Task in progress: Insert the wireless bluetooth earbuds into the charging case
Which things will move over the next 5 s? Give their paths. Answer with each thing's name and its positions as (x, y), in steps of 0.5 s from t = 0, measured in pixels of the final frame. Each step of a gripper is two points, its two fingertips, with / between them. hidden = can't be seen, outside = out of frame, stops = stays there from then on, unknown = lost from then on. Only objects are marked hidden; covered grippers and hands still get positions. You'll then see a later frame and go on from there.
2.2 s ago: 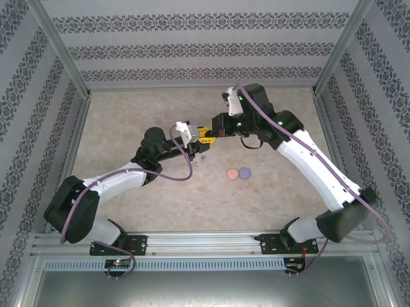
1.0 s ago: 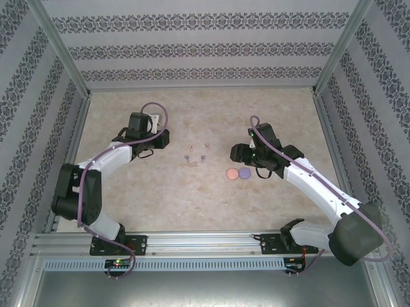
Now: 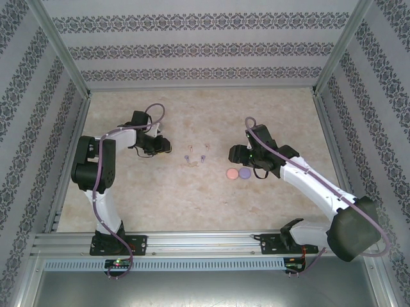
robot's left gripper: (166, 151)/(170, 150) (155, 148)/(162, 146) (147, 141)/(155, 138) (159, 118)/(168, 117) (155, 108)/(167, 108) (154, 106)/(167, 106) (150, 106)/(165, 105) (143, 109)/(163, 107) (140, 112)/(159, 107) (146, 117)/(162, 110) (168, 124)/(182, 124)
robot's right gripper: (233, 155)/(246, 158) (229, 162)/(244, 164) (227, 167)/(243, 169) (220, 166)/(236, 165) (222, 173)/(237, 169) (223, 177)/(237, 172) (222, 176)/(236, 173) (223, 176)/(236, 175) (223, 176)/(236, 176) (224, 176)/(234, 176) (218, 148)/(228, 151)

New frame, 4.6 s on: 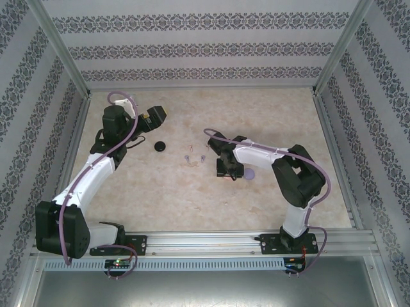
pink round charging case: (229, 173) hidden (217, 127) (209, 124) stops
robot's left gripper: (149, 116)/(164, 110) (174, 127)/(187, 129) (190, 133)/(202, 138) (200, 127)/(208, 131) (202, 124)/(209, 127) (206, 123)/(209, 125) stops
robot's right gripper: (224, 174)/(234, 175) (218, 139)/(228, 143) (213, 122)/(220, 130) (206, 119)/(212, 127) (204, 119)/(210, 128) (202, 119)/(208, 128) (202, 119)/(208, 128) (202, 119)/(208, 127) (203, 119)/(208, 127) (216, 108)/(224, 121) (228, 129)/(239, 132)

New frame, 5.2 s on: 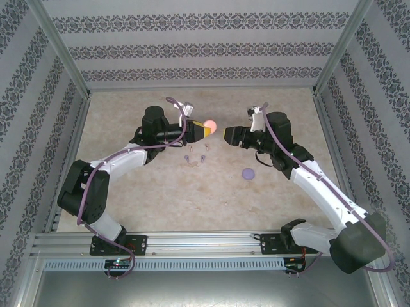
robot's left gripper: (209, 128)/(210, 130) (210, 133)/(210, 134) (208, 132)/(209, 134) (208, 131)/(209, 132) (209, 130)/(209, 132) (208, 130)/(209, 131) (209, 130)/(209, 131) (206, 126)/(210, 130) (199, 118)/(206, 127) (203, 131)/(206, 139) (206, 135)/(208, 142)
robot's right gripper: (224, 131)/(234, 131) (213, 130)/(222, 129) (221, 131)/(228, 132) (221, 134)/(228, 133) (214, 131)/(219, 131) (212, 129)/(217, 129) (213, 130)/(213, 130) (214, 127)/(215, 127) (222, 128)/(222, 128) (222, 132)/(223, 132) (214, 135)/(214, 135)

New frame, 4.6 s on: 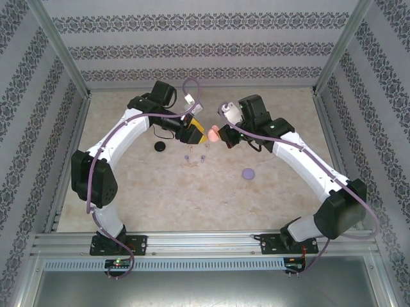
pink round charging case: (214, 134) (211, 134) (209, 135) (209, 134) (199, 130) (181, 122) (165, 105) (160, 104) (157, 103) stops
robot's left gripper: (203, 132)/(206, 140) (206, 136)/(208, 142) (208, 139)/(209, 142) (209, 139)/(209, 141) (206, 141)/(207, 143) (183, 126)/(185, 128) (166, 107)/(169, 109) (161, 107)/(165, 109) (157, 105)/(160, 107) stops
robot's right gripper: (220, 133)/(220, 133) (214, 135)/(214, 135) (214, 135)/(214, 135) (214, 134)/(215, 134) (219, 125)/(226, 121) (221, 136)/(232, 135) (194, 152)/(205, 152) (189, 141)/(199, 141) (188, 142)/(197, 142) (187, 147)/(194, 146) (188, 147)/(194, 146)

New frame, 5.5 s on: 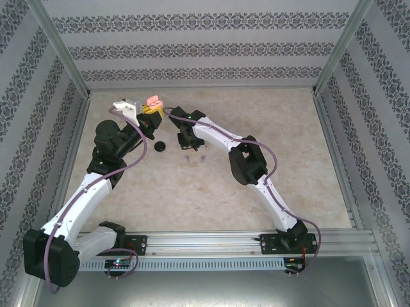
pink round charging case: (154, 103) (155, 105) (169, 116) (192, 127) (200, 126) (203, 126) stops
robot's left gripper: (157, 106)/(160, 107) (157, 107)/(161, 109) (171, 118)/(174, 121) (193, 130)/(195, 134) (205, 128)/(207, 132) (207, 128)/(209, 132) (207, 127)/(209, 131) (207, 127)/(209, 131) stops
robot's right gripper: (190, 147)/(193, 146) (194, 138)/(196, 138) (212, 111)/(215, 111) (222, 106)/(226, 105) (209, 120)/(212, 118) (206, 118)/(209, 117) (202, 121)/(205, 119) (202, 121)/(205, 120) (204, 123)/(206, 122) (204, 123)/(206, 122) (206, 116)/(207, 116)

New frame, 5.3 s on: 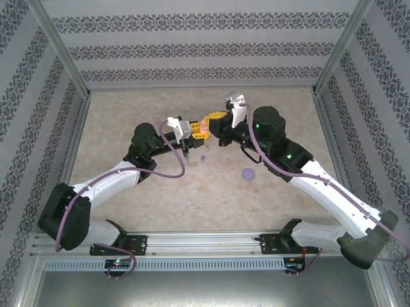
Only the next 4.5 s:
pink round charging case: (205, 126) (205, 126) (205, 126) (205, 127) (206, 127) (206, 129) (206, 129) (206, 128) (202, 123) (193, 121)
pink earbud: (204, 120) (204, 122) (203, 124) (203, 125) (203, 125) (202, 128) (202, 129) (203, 129) (200, 125) (192, 122)
robot's left gripper: (209, 128)/(210, 133) (209, 128)/(211, 132) (209, 128)/(211, 133) (209, 129)/(211, 133) (209, 131)/(211, 135) (209, 131)/(211, 135) (209, 131)/(211, 136) (209, 131)/(210, 135) (205, 126)/(207, 130) (191, 122)/(193, 125)
robot's right gripper: (207, 118)/(208, 118) (205, 124)/(207, 123) (206, 123)/(208, 122) (207, 122)/(208, 121) (206, 124)/(208, 124) (205, 125)/(206, 125) (204, 129)/(205, 128) (200, 134)/(207, 128) (222, 111)/(235, 107) (218, 127)/(230, 130)

